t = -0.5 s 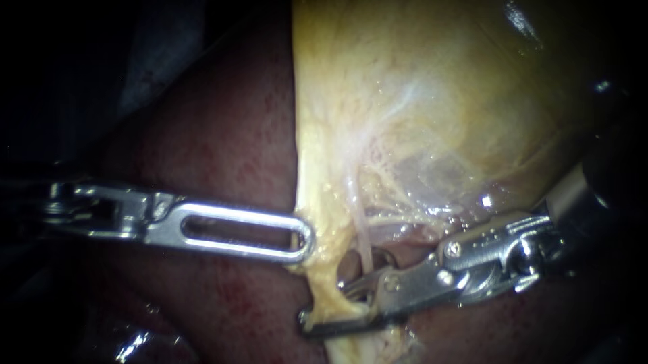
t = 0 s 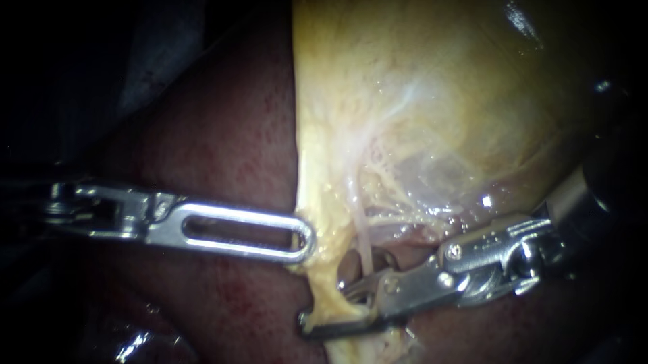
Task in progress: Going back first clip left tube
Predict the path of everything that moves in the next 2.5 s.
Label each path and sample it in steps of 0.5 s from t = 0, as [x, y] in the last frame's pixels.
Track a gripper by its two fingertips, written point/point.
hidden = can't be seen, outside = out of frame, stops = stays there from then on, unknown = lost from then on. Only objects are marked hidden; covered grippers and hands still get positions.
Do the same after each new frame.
left gripper: [314, 240]/[307, 246] [315, 240]/[308, 246] [315, 240]/[308, 246] [315, 239]/[308, 245] [317, 235]/[310, 241] [328, 230]/[321, 236]
right gripper: [303, 318]/[307, 334] [314, 301]/[318, 343] [321, 286]/[327, 344] [340, 272]/[349, 333] [408, 230]/[423, 296] [440, 204]/[454, 270]

